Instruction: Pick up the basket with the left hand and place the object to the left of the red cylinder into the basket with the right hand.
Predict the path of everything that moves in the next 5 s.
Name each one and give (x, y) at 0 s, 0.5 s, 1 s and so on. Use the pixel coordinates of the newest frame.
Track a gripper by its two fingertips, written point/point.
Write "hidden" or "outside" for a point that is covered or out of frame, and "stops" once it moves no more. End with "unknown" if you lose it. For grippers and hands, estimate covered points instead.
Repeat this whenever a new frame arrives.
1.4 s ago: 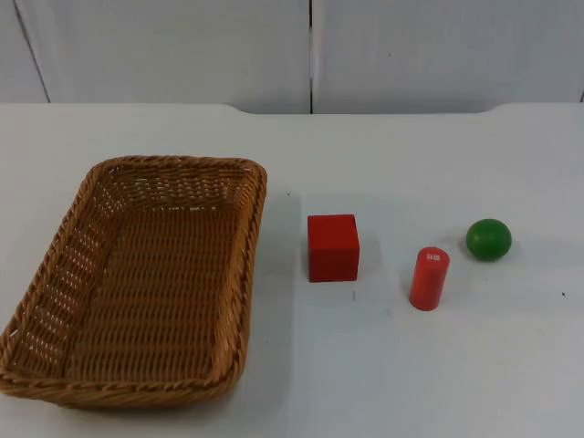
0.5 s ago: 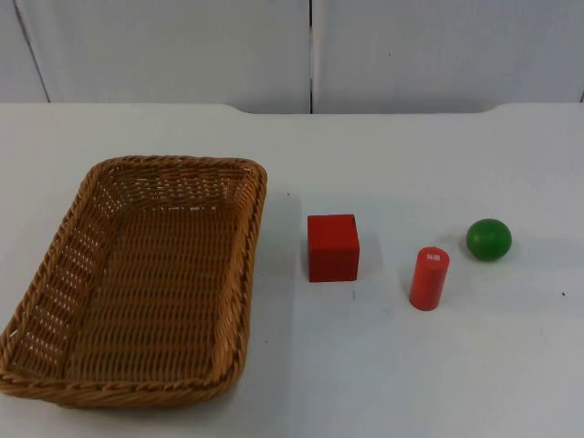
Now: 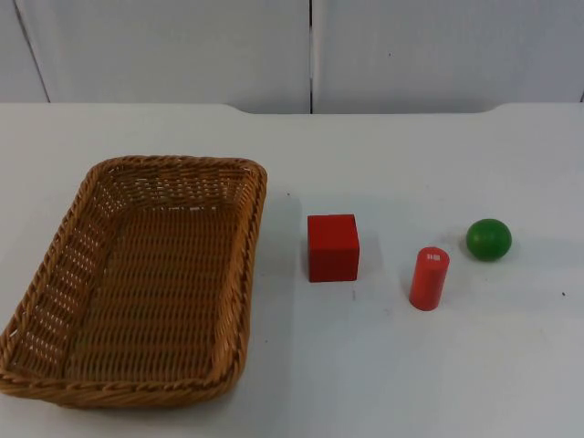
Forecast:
left gripper: outside outside outside outside outside outside (47, 234)/(0, 233) (75, 245)/(0, 244) (88, 245)/(0, 244) (92, 246)/(2, 245) (104, 254)/(10, 254)

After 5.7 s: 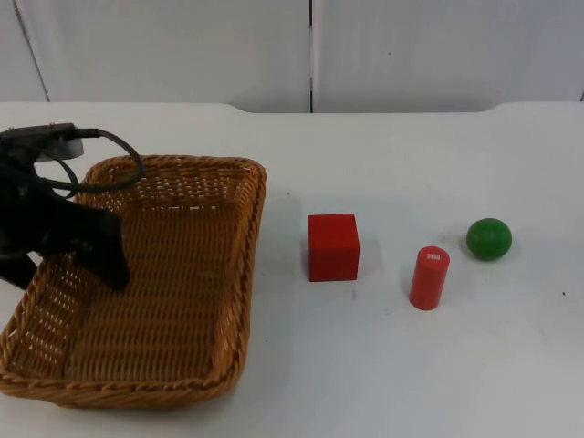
brown wicker basket: (146, 281) (148, 286) (141, 248) (99, 240) (89, 241) (86, 238) stops
left gripper: (120, 286)/(29, 284) (92, 280)/(60, 274) (75, 236)/(41, 228) (12, 233)/(0, 226) (3, 220)/(0, 214) (1, 215)/(0, 209) stops

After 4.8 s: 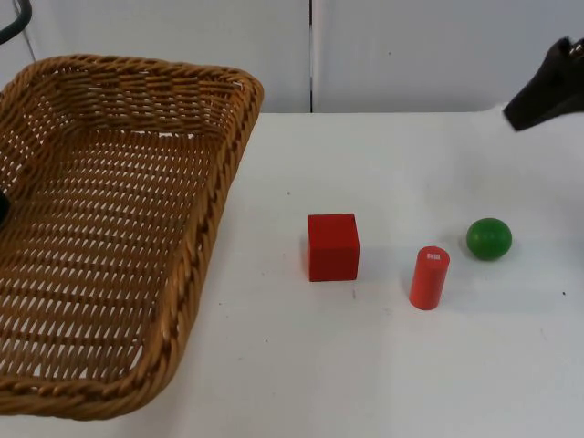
red cube: (333, 247) (333, 247) (333, 247) (333, 247) (333, 247) (333, 247) (335, 237) (346, 184) (357, 131) (361, 89) (354, 62)
right gripper: (514, 125)/(508, 112) (395, 178)/(420, 139) (347, 233)/(361, 168) (339, 280)/(344, 205) (336, 295)/(339, 219) (330, 290)/(334, 216) (327, 274)/(333, 205) (337, 216)/(344, 158) (347, 158)/(356, 110) (350, 112)/(360, 71) (342, 84)/(351, 44)

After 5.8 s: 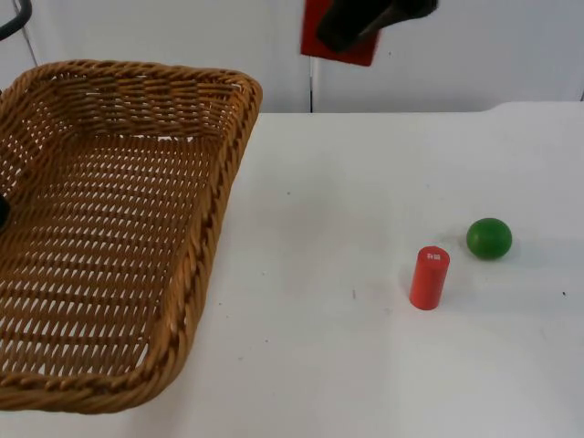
brown wicker basket: (88, 235) (88, 235) (88, 235) (88, 236) (88, 238) (87, 238) (86, 238) (86, 237) (86, 233) (91, 227) (108, 268)
red cube: (342, 20) (255, 68) (169, 115) (140, 146) (151, 166) (150, 165) (150, 165) (149, 164) (147, 160) (148, 156) (161, 207)
left gripper: (2, 215)/(0, 210) (2, 215)/(0, 210) (2, 215)/(0, 210) (2, 216)/(0, 210) (2, 216)/(0, 211) (1, 215)/(0, 210) (1, 215)/(0, 209) (1, 214)/(0, 208) (1, 209)/(0, 204) (5, 209)/(0, 203) (29, 256)/(0, 251)
right gripper: (328, 39)/(338, 0) (239, 88)/(247, 43) (149, 137)/(157, 86) (106, 173)/(112, 116) (95, 199)/(99, 137) (80, 136)/(83, 59) (159, 97)/(153, 51) (249, 66)/(235, 42) (388, 68)/(369, 39) (510, 79)/(492, 40) (529, 87)/(509, 45)

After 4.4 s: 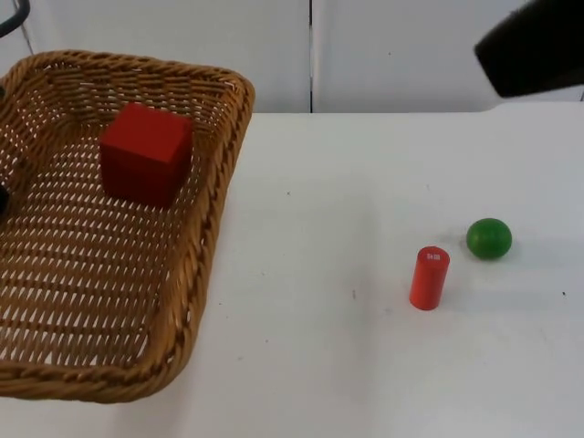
brown wicker basket: (88, 225) (105, 258) (121, 297) (129, 310) stops
red cube: (146, 154) (159, 195) (178, 241) (188, 255) stops
left gripper: (1, 203)/(0, 198) (24, 246)/(0, 240) (55, 290)/(21, 283) (73, 303)/(31, 299) (81, 300)/(24, 300) (87, 293)/(15, 303) (73, 240)/(4, 260) (27, 129)/(0, 144) outside outside outside
right gripper: (499, 89)/(481, 53) (527, 82)/(508, 41) (533, 93)/(513, 51) (535, 95)/(515, 53) (535, 95)/(515, 53) (535, 96)/(515, 54) (537, 98)/(516, 56) (536, 97)/(515, 55) (531, 90)/(512, 48) (523, 68)/(504, 26) (516, 61)/(499, 19)

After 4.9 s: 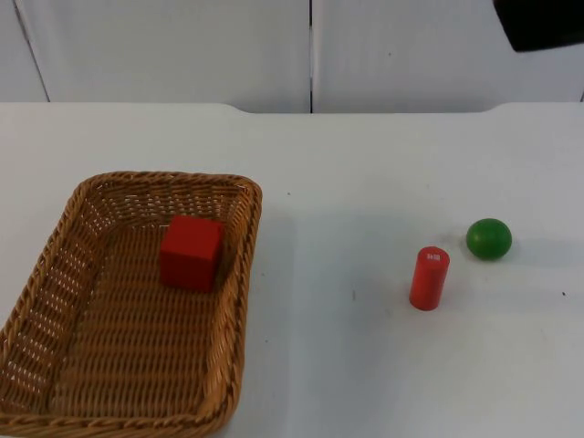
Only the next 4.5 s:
right gripper: (514, 45)/(495, 3) (527, 125)/(513, 86) outside outside outside outside outside outside outside outside

